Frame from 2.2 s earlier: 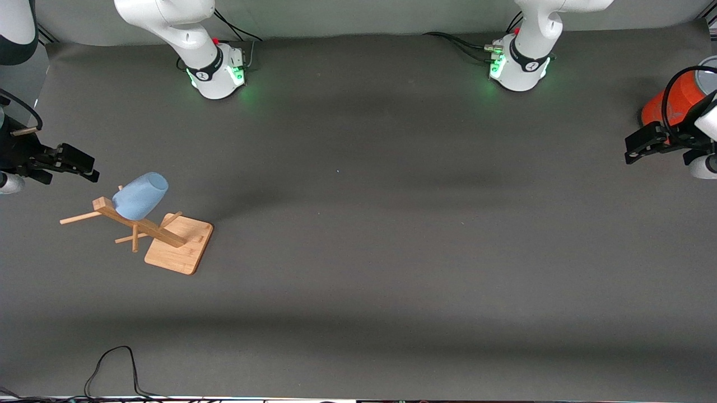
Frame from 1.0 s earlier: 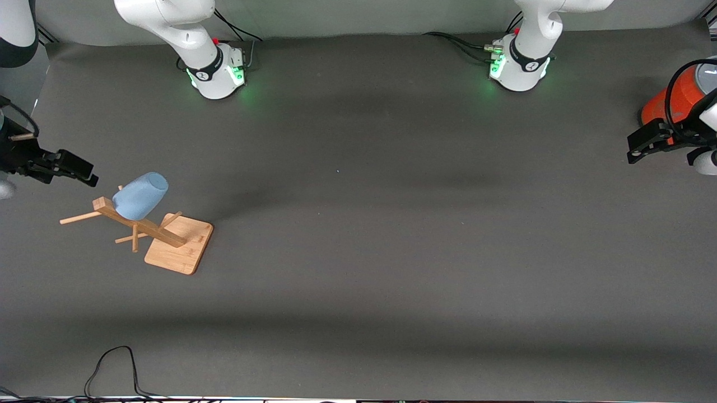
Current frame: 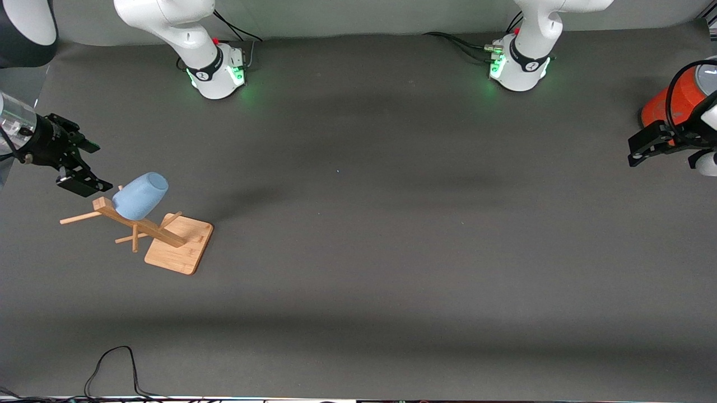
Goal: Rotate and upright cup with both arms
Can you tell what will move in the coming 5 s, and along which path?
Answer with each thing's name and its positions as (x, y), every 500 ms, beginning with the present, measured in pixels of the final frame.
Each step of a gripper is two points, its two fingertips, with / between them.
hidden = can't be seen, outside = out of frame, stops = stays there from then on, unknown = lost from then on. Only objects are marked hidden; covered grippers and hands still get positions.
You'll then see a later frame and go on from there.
light blue cup: (141, 196) (141, 196) (141, 196) (141, 196) (142, 196) (150, 190) (176, 169) (243, 159) (323, 157) (364, 166) (389, 170)
robot's left gripper: (633, 162)/(689, 163) (636, 171)/(694, 173) (636, 171)/(694, 173) (629, 171)/(686, 174) (627, 172)/(684, 176) (628, 172)/(684, 176) (627, 173)/(684, 176) (628, 175)/(686, 179) (628, 175)/(685, 179) (632, 174)/(688, 176) (641, 175)/(693, 173)
robot's right gripper: (97, 151)/(109, 187) (113, 168)/(123, 202) (133, 181)/(142, 213) (138, 181)/(147, 213) (141, 184)/(149, 210) (146, 179)/(156, 204) (168, 157)/(183, 181) (242, 138)/(254, 163) (323, 145)/(326, 171) (368, 155)/(365, 180) (391, 158)/(388, 180)

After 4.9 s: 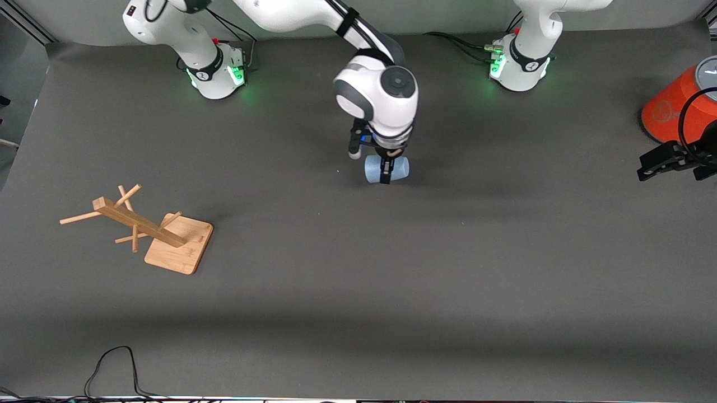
light blue cup: (387, 169) (396, 172) (400, 177) (400, 178) (400, 180) (400, 180) (400, 180) (400, 180) (400, 180) (400, 180) (391, 181)
robot's left gripper: (642, 176)/(695, 175) (635, 175)/(684, 172) (619, 186)/(663, 183) (577, 194)/(619, 195) (557, 198)/(599, 200) (516, 200)/(556, 202) (423, 194)/(459, 190) (386, 174)/(416, 166) (375, 180)/(401, 168) (384, 178)/(404, 168) (396, 172)/(400, 170)
robot's right gripper: (388, 158)/(384, 180) (397, 163)/(395, 184) (400, 166)/(398, 187) (399, 165)/(398, 190) (399, 164)/(396, 190) (330, 161)/(331, 194) (182, 162)/(199, 197) (61, 167)/(94, 189) (28, 176)/(72, 183) (36, 181)/(81, 183) (34, 184)/(79, 184)

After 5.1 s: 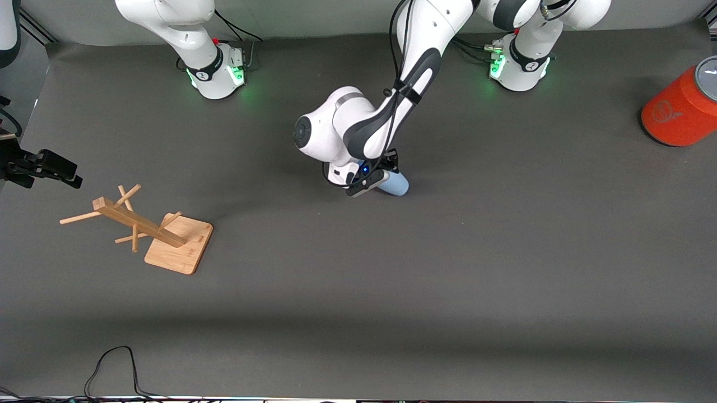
light blue cup: (390, 181) (377, 184) (365, 187) (350, 185) (356, 183) stops
robot's left gripper: (395, 172)/(398, 170) (400, 175)/(403, 174) (386, 186)/(388, 186) (357, 182)/(359, 182) (366, 182)/(372, 181) (362, 177)/(388, 172) (400, 182)/(436, 179) (511, 212)/(554, 208) (607, 188)/(654, 184) (647, 156)/(697, 152) (640, 137)/(692, 135)
robot's right gripper: (34, 184)/(78, 184) (34, 184)/(79, 184) (33, 184)/(78, 183) (34, 185)/(79, 183) (33, 185)/(79, 183) (32, 185)/(78, 184) (34, 186)/(79, 185) (35, 181)/(81, 179) (33, 172)/(79, 170) stops

